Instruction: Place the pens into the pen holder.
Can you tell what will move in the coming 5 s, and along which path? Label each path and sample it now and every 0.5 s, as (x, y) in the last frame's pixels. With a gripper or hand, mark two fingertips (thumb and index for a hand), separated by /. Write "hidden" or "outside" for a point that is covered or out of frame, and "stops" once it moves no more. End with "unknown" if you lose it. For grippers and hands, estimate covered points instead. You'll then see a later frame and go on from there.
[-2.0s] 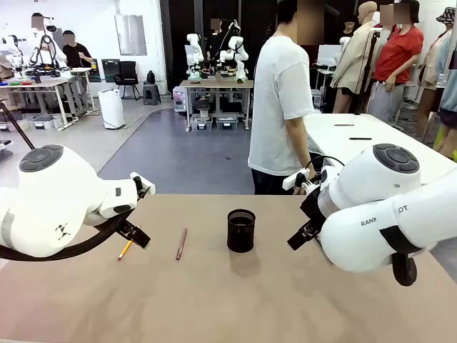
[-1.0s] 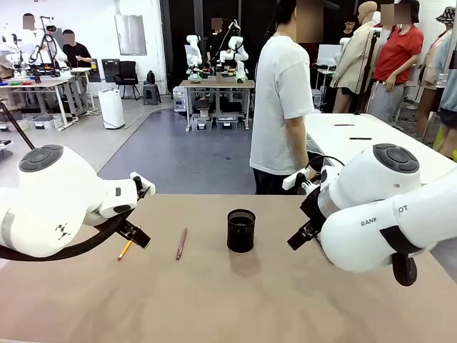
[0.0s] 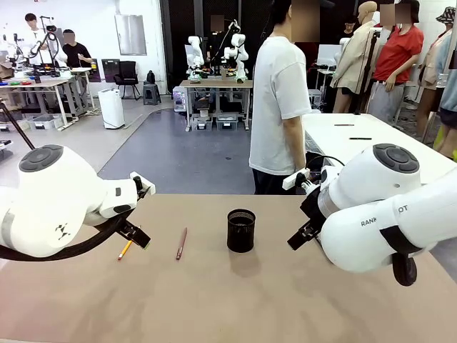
hand on the left: (309, 178)/(306, 182) (309, 178)/(306, 182) (308, 178)/(305, 182) (307, 179)/(304, 183) (308, 179)/(304, 182) (307, 179)/(303, 183) (305, 179)/(302, 182) (302, 179)/(298, 182) stops
robot's left gripper: (146, 246)/(124, 231) (156, 259)/(135, 243) (148, 230)/(137, 215) (141, 220)/(133, 204) (138, 222)/(131, 205) (118, 192)/(119, 174) (113, 167)/(114, 150) (103, 157)/(106, 142) (96, 154)/(100, 140) stops
robot's right gripper: (313, 230)/(291, 246) (297, 243)/(276, 258) (301, 227)/(286, 239) (307, 200)/(294, 213) (306, 201)/(295, 215) (318, 163)/(314, 178) (328, 144)/(324, 156) (340, 128)/(338, 140) stops

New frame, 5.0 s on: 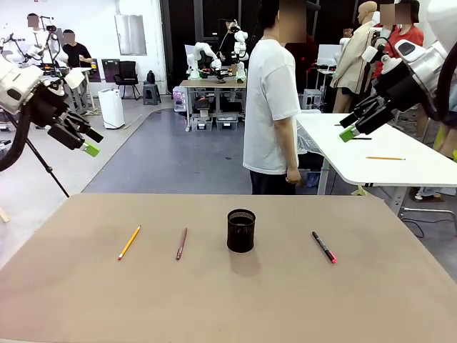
black marker with red end: (361, 139) (361, 139) (361, 139) (361, 139) hidden hidden hidden hidden (326, 126) (320, 124) (318, 121)
maroon pen: (344, 125) (344, 125) (344, 125) hidden hidden (318, 114) hidden (316, 129) (323, 128) (318, 126) hidden
hand on the left: (300, 179)/(296, 183) (298, 184)/(293, 187) (290, 187)/(286, 189) (287, 186)/(283, 188) (304, 160)/(302, 164) (318, 122)/(319, 126) (326, 122)/(327, 126) (322, 128)/(323, 132) (330, 126)/(330, 131) (327, 122)/(327, 127) (353, 141)/(355, 146)
hand on the right: outside (320, 112)/(325, 111) (347, 109)/(353, 109) (341, 121)/(346, 122) (329, 114)/(334, 117) (320, 112)/(323, 116) (327, 118)/(331, 121) (346, 130)/(351, 134) (326, 124)/(330, 127) (318, 122)/(322, 126) (316, 122)/(318, 126)
robot's right gripper: (342, 127)/(341, 139) (342, 127)/(341, 139) (335, 154)/(330, 160) (339, 174)/(326, 184) (354, 193)/(332, 206) (351, 190)/(329, 203) (340, 212)/(316, 220) (330, 225)/(305, 231) (332, 237)/(305, 240) (332, 238)/(305, 241) (336, 238)/(309, 239)

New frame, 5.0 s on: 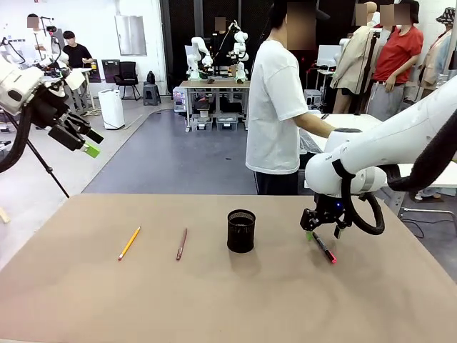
black marker with red end: (324, 247) (324, 247) (324, 247) (324, 247) (323, 240) (319, 205) (314, 175) (323, 177) (325, 177) (332, 174) (359, 162)
black marker with red end: (318, 121) (313, 121) (314, 118) (316, 114) (305, 116) (281, 128) (262, 135) (255, 145) (231, 187) (237, 224) (237, 227)
maroon pen: hidden hidden hidden (316, 115) (305, 118) (283, 129) (272, 138) (290, 149) (297, 155) (296, 156) (285, 155)
yellow pencil: hidden hidden hidden (317, 115) (306, 116) (284, 126) (271, 134) (291, 146) (299, 152) (297, 152) (286, 154)
hand on the left: (353, 141)/(355, 146) (353, 141)/(354, 146) (338, 130)/(340, 135) (320, 116)/(321, 121) (311, 117)/(312, 122) (286, 124)/(286, 129) (260, 130)/(261, 133) (248, 139)/(249, 135) (224, 175)/(229, 169) (232, 199)/(237, 194) (245, 161)/(253, 156)
hand on the right: (316, 122)/(318, 126) (311, 120)/(314, 125) (312, 117)/(315, 121) (315, 113)/(318, 117) (305, 115)/(309, 119) (285, 126)/(287, 132) (270, 135)/(267, 140) (289, 143)/(286, 150) (297, 148)/(293, 156) (295, 150)/(290, 157) (282, 152)/(276, 158)
robot's right gripper: (336, 238)/(309, 239) (334, 239)/(307, 240) (327, 237)/(308, 239) (319, 237)/(313, 238) (315, 234)/(312, 234) (312, 189)/(309, 189) (308, 149)/(306, 149) (320, 159)/(320, 160) (320, 158)/(320, 159) (325, 155)/(325, 156) (361, 140)/(360, 140)

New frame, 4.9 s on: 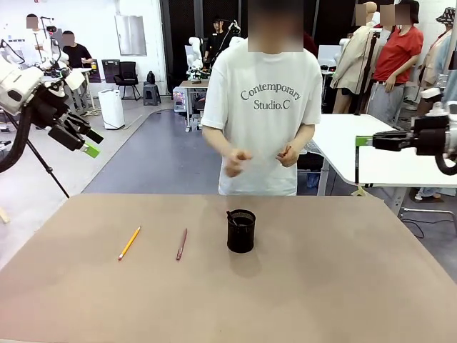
black marker with red end: (357, 162) (366, 162) (368, 161) (368, 161) (368, 161) (368, 161) (368, 161) (368, 161) (363, 161) (351, 160) (340, 159)
maroon pen: (287, 154) (276, 157) (237, 188) (235, 220) (236, 226) stops
yellow pencil: (288, 154) (278, 155) (293, 160) (291, 162) (273, 161) (245, 156) (231, 206) (233, 213) (234, 218) stops
hand on the left: (241, 163)/(251, 156) (260, 154)/(263, 156) (228, 179)/(231, 176) (233, 177)/(240, 175) (271, 154)/(272, 158) (239, 151)/(237, 154) (223, 194)/(226, 189) (240, 185)/(243, 184) (250, 180)/(253, 182) outside outside
hand on the right: (284, 152)/(278, 158) (272, 154)/(269, 160) (289, 159)/(285, 165) (288, 159)/(283, 165) (271, 160)/(268, 166) (281, 165)/(291, 179) (297, 194)/(303, 199) (301, 193)/(306, 198) (303, 193)/(308, 198) outside outside
robot's right gripper: (354, 141)/(354, 142) (368, 138)/(368, 139) (368, 139)/(368, 140) (368, 139)/(368, 140) (368, 139)/(368, 140) (368, 139)/(368, 140) (368, 139)/(368, 140) (368, 139)/(368, 140) (368, 139)/(368, 140) (368, 139)/(368, 140) (360, 138)/(360, 138)

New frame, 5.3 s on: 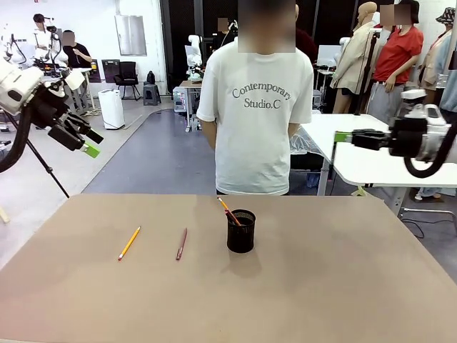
black marker with red end: (333, 158) (296, 167) (275, 174) (275, 174) (265, 178) (250, 186) (246, 197) (243, 215) (241, 224) stops
robot's right gripper: (333, 136)/(333, 137) (292, 147)/(292, 148) (276, 153)/(276, 154) (275, 154)/(275, 154) (262, 159)/(262, 160) (247, 166)/(247, 167) (242, 181)/(242, 182) (242, 184)/(243, 187) (244, 180)/(247, 188) (246, 179)/(250, 188) (247, 174)/(252, 183)

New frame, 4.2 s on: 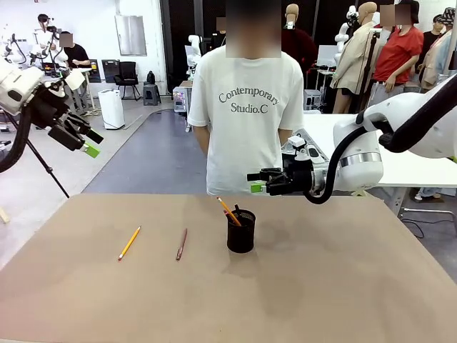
robot's left gripper: (97, 155)/(101, 141) (97, 155)/(101, 141) (98, 155)/(102, 141) (97, 155)/(101, 141) (97, 155)/(101, 141) (97, 155)/(101, 141) (97, 155)/(101, 141) (97, 155)/(101, 141) (96, 155)/(100, 141) (99, 168)/(90, 155) (120, 186)/(100, 177)
robot's right gripper: (246, 179)/(250, 188) (246, 178)/(250, 187) (250, 171)/(256, 179) (269, 155)/(274, 166) (298, 149)/(303, 160) (315, 150)/(320, 162) stops

